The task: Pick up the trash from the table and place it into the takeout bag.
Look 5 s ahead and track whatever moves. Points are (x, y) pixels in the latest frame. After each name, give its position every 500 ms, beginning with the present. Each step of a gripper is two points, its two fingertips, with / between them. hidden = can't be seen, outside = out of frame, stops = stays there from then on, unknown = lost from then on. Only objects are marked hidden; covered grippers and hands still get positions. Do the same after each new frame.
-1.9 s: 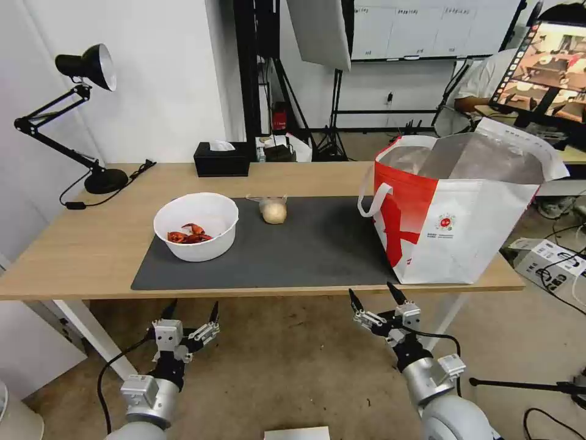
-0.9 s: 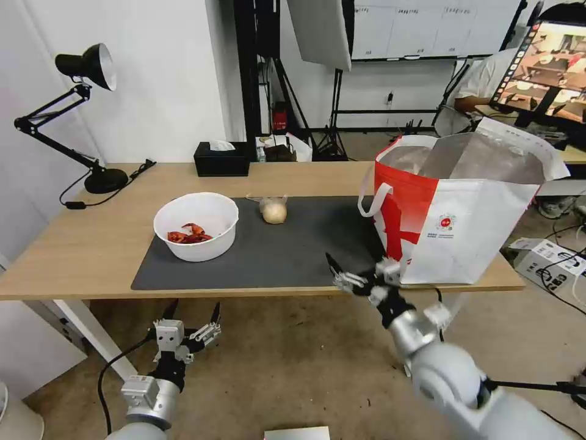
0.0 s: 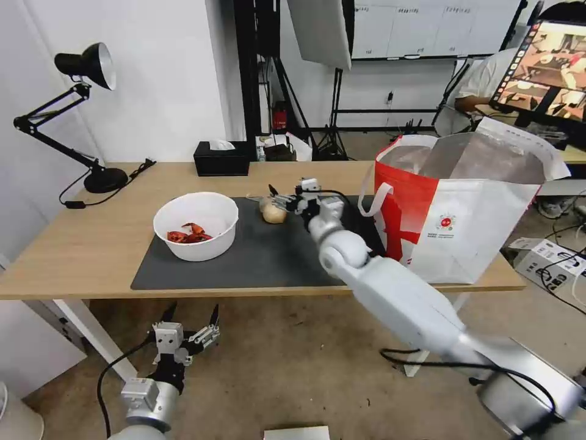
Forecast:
bun in clear plastic bag: (273, 210) (272, 210) (272, 209) (274, 203) (287, 190) (336, 166) (383, 151) (431, 138) (459, 132) hidden hidden
robot's left gripper: (175, 305)/(218, 306) (173, 305)/(216, 307) (173, 305)/(215, 306) (173, 305)/(216, 307) (174, 304)/(217, 306) (175, 308)/(219, 310) (179, 310)/(223, 312) (183, 309)/(227, 312) stops
robot's right gripper: (303, 180)/(270, 186) (285, 195)/(256, 203) (287, 206)/(258, 214) (287, 210)/(269, 216) (286, 201)/(282, 203) (325, 180)/(322, 181) (425, 125)/(421, 126) (463, 145)/(459, 145) (482, 141)/(449, 143) (492, 145)/(435, 149) (491, 147)/(434, 151)

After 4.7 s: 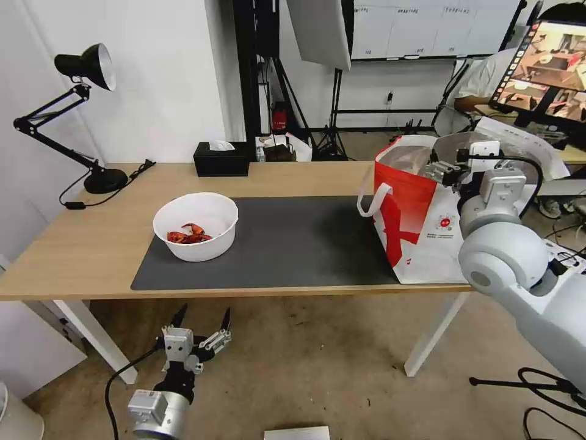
robot's left gripper: (185, 307)/(230, 309) (185, 306)/(229, 309) (184, 304)/(229, 306) (172, 303)/(219, 303) (165, 304)/(212, 303) (165, 304)/(213, 304) (167, 306)/(214, 306) (172, 308)/(219, 309) (144, 247)/(191, 249) (143, 222)/(184, 223) (139, 214)/(175, 211)
robot's right gripper: (492, 147)/(434, 151) (489, 148)/(432, 152) (493, 131)/(434, 132) (425, 145)/(376, 150) (398, 208)/(356, 223) (413, 271)/(369, 279) (417, 290)/(372, 294) stops

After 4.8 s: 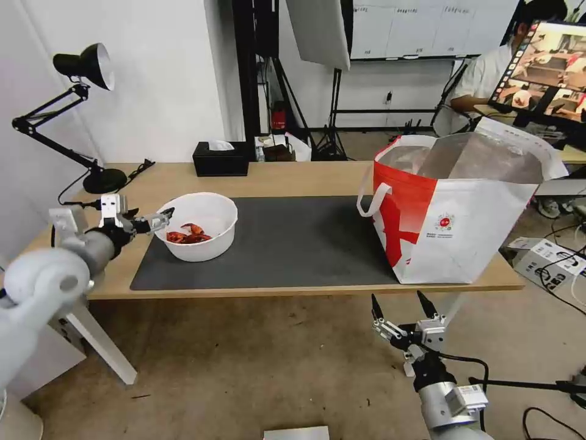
white bowl with crayfish shells: (196, 226) (196, 226) (197, 226) (198, 225) (200, 224) (214, 216) (249, 196) (284, 177) (319, 134) (384, 100) (436, 107)
robot's left gripper: (136, 211)/(174, 209) (132, 214)/(167, 211) (141, 226)/(174, 220) (146, 228)/(176, 222) (156, 227)/(170, 225) (173, 214)/(173, 214) (188, 185)/(188, 185) (247, 160)/(247, 160) (275, 112)/(275, 112) (333, 83)/(333, 83) (386, 91)/(386, 91)

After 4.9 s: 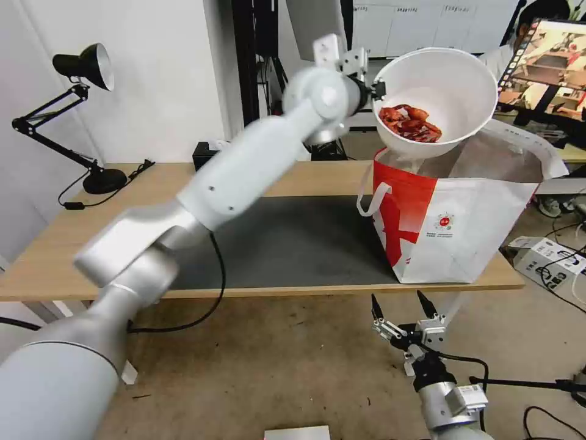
white bowl with crayfish shells: (435, 103) (439, 122) (442, 142) (442, 164) (439, 175) (434, 188) (428, 204) stops
robot's left gripper: (382, 90)/(382, 90) (393, 96)/(393, 96) (402, 118)/(403, 118) (403, 140)/(403, 140) (402, 151)/(402, 151) (402, 152)/(416, 155) (381, 126)/(419, 135) (293, 136)/(331, 145) (194, 160)/(235, 169) (154, 199)/(196, 200) (137, 259)/(180, 257)

